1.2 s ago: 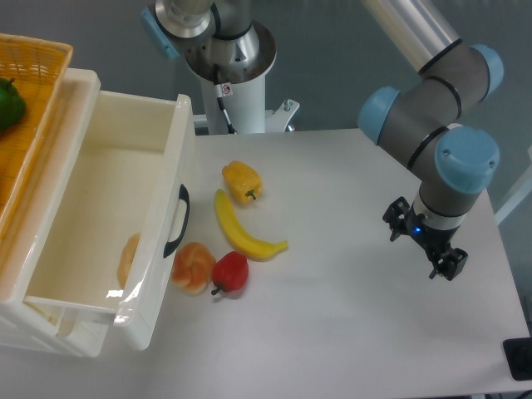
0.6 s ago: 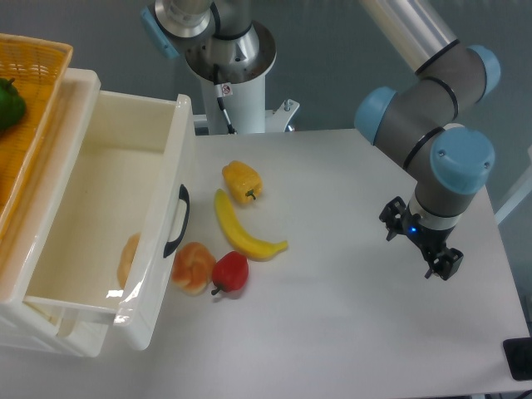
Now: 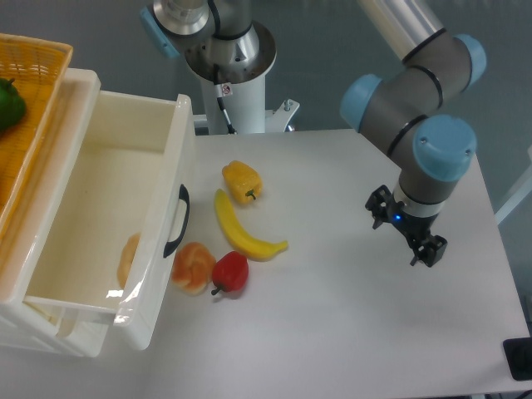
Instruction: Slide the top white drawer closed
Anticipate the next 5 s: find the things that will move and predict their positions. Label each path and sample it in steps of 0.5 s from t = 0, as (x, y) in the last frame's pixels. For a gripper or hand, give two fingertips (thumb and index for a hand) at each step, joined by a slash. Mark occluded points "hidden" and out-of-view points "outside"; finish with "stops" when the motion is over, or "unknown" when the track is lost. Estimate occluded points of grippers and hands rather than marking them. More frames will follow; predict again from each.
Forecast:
white drawer with black handle: (112, 214) (112, 214) (112, 214) (112, 214) (112, 214) (112, 214) (112, 214) (111, 214) (103, 211) (96, 209) (88, 207)
gripper: (415, 261)/(380, 227) (383, 263)/(345, 237) (329, 267)/(320, 262) (280, 263)/(280, 263) (247, 266)/(247, 266) (224, 250)/(224, 250) (200, 236)/(200, 236) (186, 227)/(186, 227) (177, 218)/(177, 218) (162, 215)/(162, 215) (153, 214)/(153, 214)

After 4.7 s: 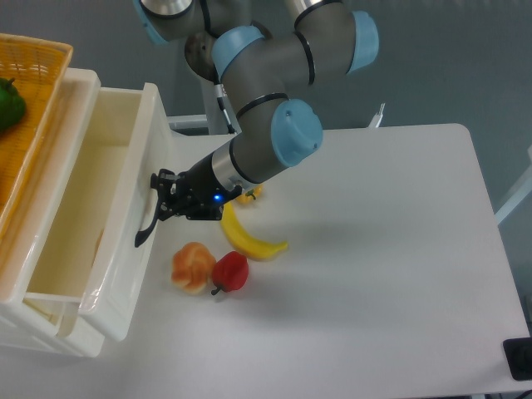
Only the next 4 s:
white drawer with black handle: (94, 208) (84, 207) (75, 206) (64, 206) (57, 205) (57, 205) (57, 205) (57, 205) (104, 211)
human hand: outside outside outside outside outside outside (116, 381)/(124, 364) (96, 242)/(120, 222) (175, 219)/(197, 202)
gripper: (158, 215)/(158, 215) (147, 214)/(147, 214) (129, 211)/(129, 211) (113, 212)/(113, 212) (106, 211)/(106, 211) (167, 250)/(122, 226) (285, 250)/(235, 235) (411, 250)/(363, 228) (474, 239)/(433, 211)

